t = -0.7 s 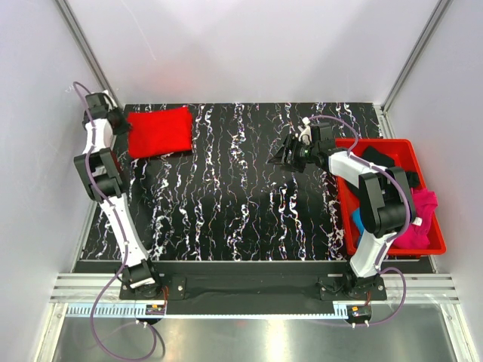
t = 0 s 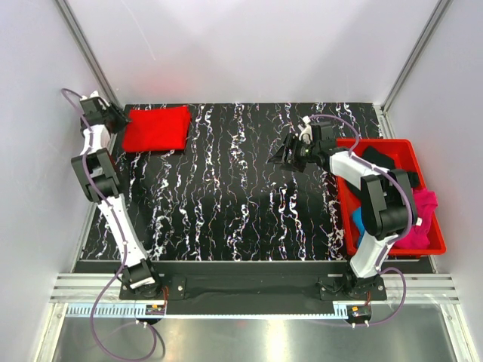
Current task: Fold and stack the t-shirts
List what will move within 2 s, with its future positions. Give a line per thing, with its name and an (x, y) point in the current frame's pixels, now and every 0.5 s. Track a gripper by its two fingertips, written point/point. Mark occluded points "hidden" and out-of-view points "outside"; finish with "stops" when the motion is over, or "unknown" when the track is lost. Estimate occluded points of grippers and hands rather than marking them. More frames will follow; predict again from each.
left gripper: (125, 127)/(131, 120) (132, 130)/(142, 123) (142, 138)/(154, 132) (153, 143)/(166, 136) (178, 176)/(194, 165)
right gripper: (267, 161)/(281, 167) (268, 163)/(282, 169) (269, 163)/(283, 169) (273, 165)/(287, 172) (283, 166)/(296, 173)

